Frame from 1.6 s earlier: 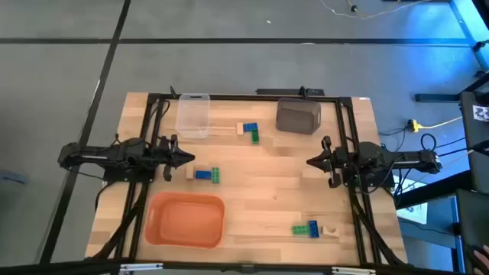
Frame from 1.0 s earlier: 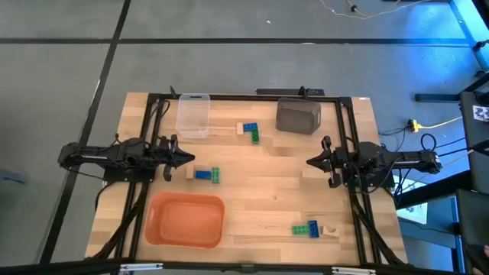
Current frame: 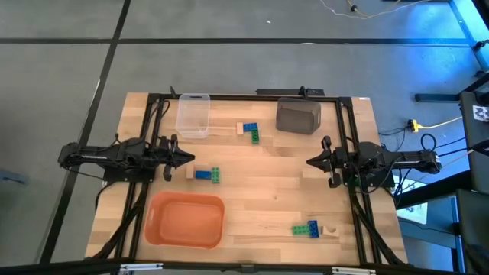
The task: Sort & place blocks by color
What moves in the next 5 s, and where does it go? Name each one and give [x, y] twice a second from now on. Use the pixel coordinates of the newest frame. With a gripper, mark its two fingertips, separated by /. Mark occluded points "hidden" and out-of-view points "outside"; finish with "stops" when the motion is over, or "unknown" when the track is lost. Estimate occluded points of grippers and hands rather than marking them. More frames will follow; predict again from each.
robot's left gripper: [195, 158]/[195, 159] [195, 158]/[195, 159] [195, 158]/[195, 159] [195, 158]/[195, 159] [195, 158]/[195, 159] [195, 158]/[195, 159] [195, 158]/[195, 159] [195, 158]/[195, 159] [191, 139]/[191, 141] [197, 145]/[200, 155] [186, 162]/[198, 166]

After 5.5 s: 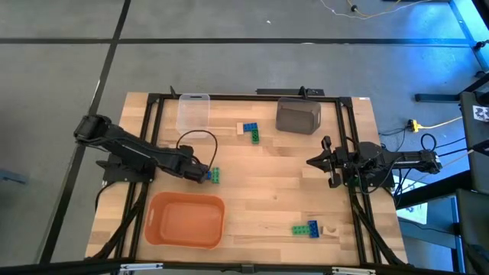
wooden block: hidden hidden hidden [202, 133] [210, 113] [212, 115] hidden hidden hidden [194, 123] hidden
robot's left gripper: [183, 166]/[196, 169] [181, 167]/[194, 169] [185, 166]/[190, 167] [194, 129]/[198, 131] [213, 110]/[213, 116] [213, 110]/[213, 116] [206, 97]/[209, 101] [188, 109]/[192, 111] [189, 116]/[195, 118] [195, 109]/[202, 111] [214, 110]/[218, 115]

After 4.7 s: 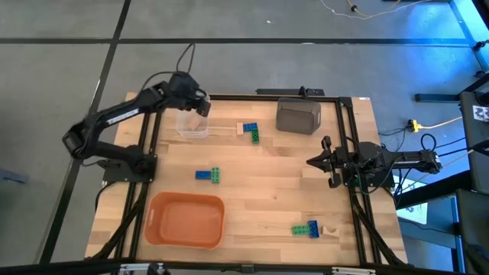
robot's left gripper: [202, 103]/[209, 106] [220, 126]/[222, 132] [220, 147]/[218, 156] [215, 144]/[214, 154] [212, 143]/[211, 153] [212, 143]/[211, 153] [222, 139]/[225, 146] [241, 132]/[246, 136] [241, 133]/[241, 133] [242, 131]/[242, 131] [233, 149]/[233, 149]
robot's right gripper: [307, 163]/[307, 162] [307, 163]/[307, 162] [307, 162]/[307, 161] [326, 143]/[326, 142] [323, 136]/[323, 135] [299, 140]/[299, 138] stops

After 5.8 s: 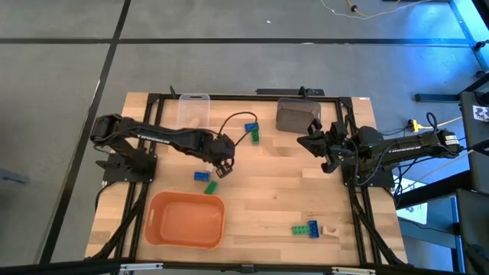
wooden block: [209, 166] hidden hidden hidden hidden hidden [225, 136] [224, 143] [223, 142] hidden hidden
robot's left gripper: [222, 158]/[222, 158] [211, 159]/[217, 164] [208, 161]/[218, 164] [208, 163]/[218, 167] [207, 164]/[211, 167] [217, 134]/[221, 137] [228, 135]/[228, 140] [227, 136]/[227, 141] [226, 137]/[226, 142] [207, 102]/[211, 105] [192, 111]/[196, 113]

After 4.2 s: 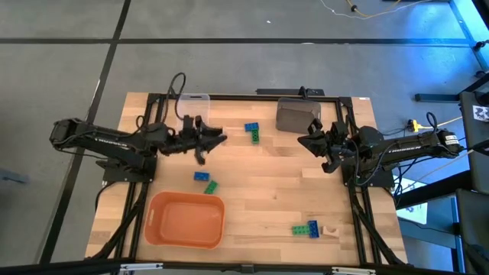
wooden block: [224, 139] hidden hidden hidden [190, 116] stops
robot's left gripper: [227, 129]/[228, 133] [191, 102]/[196, 105] [191, 110]/[195, 112] [188, 108]/[200, 114] [216, 105]/[224, 114] [228, 126]/[231, 142] [223, 132]/[221, 146] [224, 136]/[220, 151] [225, 144]/[222, 158] [222, 158]/[221, 164] [201, 188]/[201, 188]

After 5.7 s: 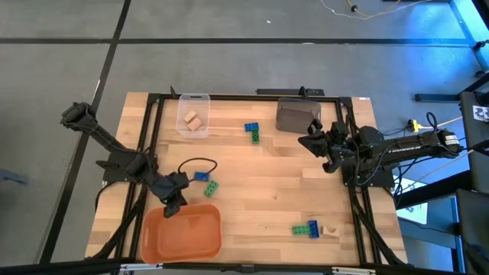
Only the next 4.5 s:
blue toy brick: [202, 176] [202, 176] [202, 176] hidden hidden [224, 141] [237, 138] [241, 142] [246, 145] [248, 148]
robot's left gripper: [187, 205]/[187, 205] [194, 180]/[194, 182] [196, 171]/[197, 183] [200, 172]/[200, 184] [200, 169]/[200, 175] [223, 129]/[225, 135] [245, 144]/[245, 149] [249, 150]/[250, 155] stops
robot's right gripper: [299, 140]/[299, 139] [299, 140]/[298, 139] [298, 141]/[297, 140] [297, 141]/[297, 140] [297, 141]/[297, 140] [297, 141]/[297, 140] [288, 144]/[287, 141] [263, 155]/[263, 141] [247, 156]/[247, 142] [244, 152]/[244, 143]

